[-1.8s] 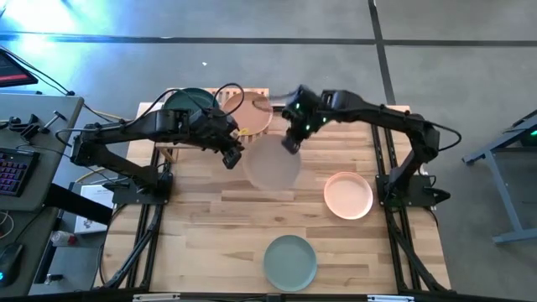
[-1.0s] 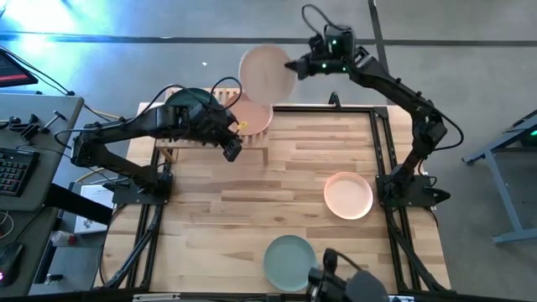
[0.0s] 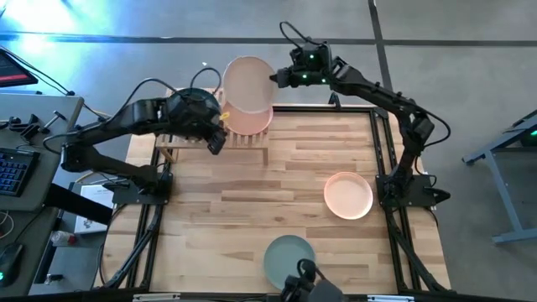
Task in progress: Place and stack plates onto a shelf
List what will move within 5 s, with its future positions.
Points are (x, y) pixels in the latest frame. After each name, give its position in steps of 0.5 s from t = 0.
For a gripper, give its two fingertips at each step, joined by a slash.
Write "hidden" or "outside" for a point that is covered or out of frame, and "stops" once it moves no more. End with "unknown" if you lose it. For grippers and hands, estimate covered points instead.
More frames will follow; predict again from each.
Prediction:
grey plate: (249, 85) (247, 101) (247, 108) (248, 109) (248, 109) stops
robot's left gripper: (224, 130)/(227, 133) (219, 125)/(222, 128) (217, 126)/(220, 130) (216, 127)/(219, 131) (216, 127)/(219, 131) (216, 127)/(219, 131) (216, 127)/(219, 130) (207, 130)/(210, 133) (210, 135)/(213, 138) (214, 133)/(218, 136) (205, 131)/(209, 134)
robot's right gripper: (271, 77)/(271, 77) (266, 92)/(266, 92) (268, 97)/(268, 97) (267, 100)/(267, 100) (267, 98)/(267, 98) (264, 98)/(268, 97) (270, 93)/(273, 92) (268, 107)/(272, 106) (262, 117)/(266, 115) stops

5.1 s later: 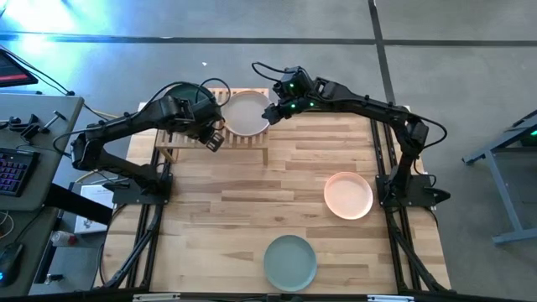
robot's left gripper: (204, 131)/(208, 134) (207, 127)/(210, 130) (215, 118)/(219, 121) (217, 115)/(221, 118) (217, 116)/(220, 119) (217, 116)/(220, 119) (212, 120)/(215, 124) (214, 137)/(217, 141) (217, 150)/(219, 154) (218, 155)/(220, 159) (218, 155)/(220, 159)
robot's right gripper: (262, 117)/(266, 115) (271, 108)/(275, 107) (274, 109)/(279, 108) (271, 111)/(276, 110) (267, 113)/(271, 112) (266, 114)/(270, 113) (283, 124)/(287, 122) (302, 166)/(307, 163) (320, 201)/(325, 198) (327, 208)/(332, 205) (329, 210)/(333, 208)

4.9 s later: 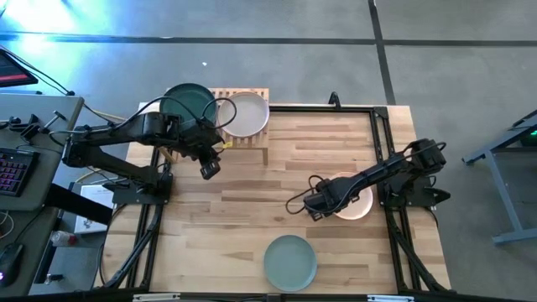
light pink plate: (348, 195) (346, 195) (342, 183) (335, 151) (313, 111) (286, 84) (260, 84) (247, 96) (242, 108) (242, 112) (242, 112)
robot's right gripper: (328, 210)/(333, 208) (327, 209)/(327, 209) (322, 196)/(322, 196) (321, 169)/(321, 169) (307, 133)/(307, 133) (288, 107)/(288, 107) (270, 105)/(270, 105) (264, 118)/(264, 118) (262, 127)/(262, 127) stops

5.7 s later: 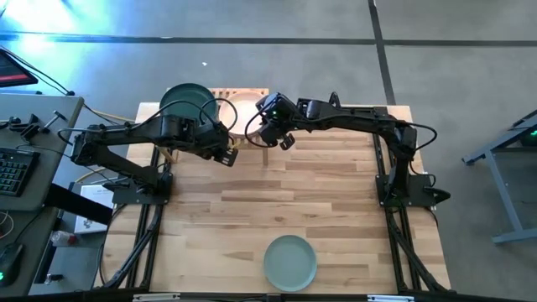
robot's left gripper: (222, 152)/(226, 153) (222, 152)/(226, 153) (222, 153)/(226, 155) (222, 170)/(225, 173) (222, 178)/(224, 181) (222, 179)/(225, 183) (222, 184)/(224, 188) stops
robot's right gripper: (262, 127)/(261, 124) (266, 126)/(264, 123) (271, 120)/(270, 116) (285, 143)/(286, 139) (293, 199)/(294, 196) (298, 236)/(299, 233) (305, 238)/(307, 235) (303, 239)/(304, 236) stops

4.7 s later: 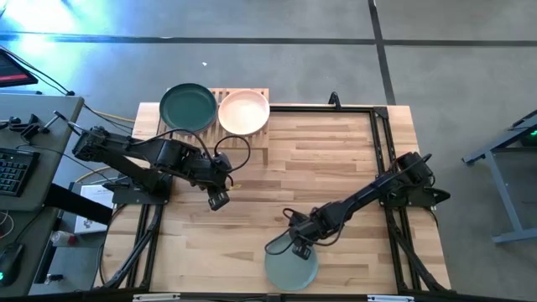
light teal plate: (291, 263) (289, 248) (288, 232) (286, 205) (282, 176) (275, 168) (270, 169) (268, 171) (268, 174) (262, 169) (254, 146)
robot's left gripper: (225, 185)/(226, 189) (225, 185)/(226, 189) (225, 185)/(226, 189) (219, 182)/(221, 187) (223, 172)/(228, 176) (242, 164)/(246, 166) (242, 162)/(246, 164) (243, 164)/(243, 164) (243, 165)/(243, 165) (238, 162)/(238, 162) (231, 142)/(231, 142)
robot's right gripper: (301, 238)/(301, 238) (301, 233)/(301, 233) (296, 211)/(296, 211) (296, 184)/(296, 184) (294, 153)/(294, 153) (287, 146)/(287, 146) (282, 147)/(282, 147) (281, 148)/(281, 148) (279, 151)/(280, 148) (278, 148)/(282, 141) (285, 132)/(289, 126)

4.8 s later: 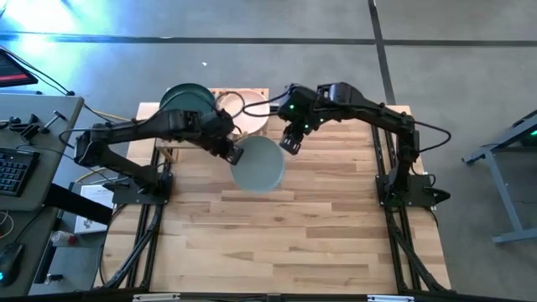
light teal plate: (258, 164) (249, 119) (243, 89) (244, 94) (243, 102) (243, 105) (243, 109) (243, 112) stops
robot's left gripper: (235, 154)/(235, 154) (224, 115)/(224, 115) (215, 82)/(215, 82) (217, 95)/(217, 95) (218, 101)/(218, 101) (218, 104)/(218, 104) (218, 107)/(218, 107) (217, 107)/(218, 107) (214, 109)/(218, 109) (214, 108)/(218, 108) (218, 115)/(221, 117)

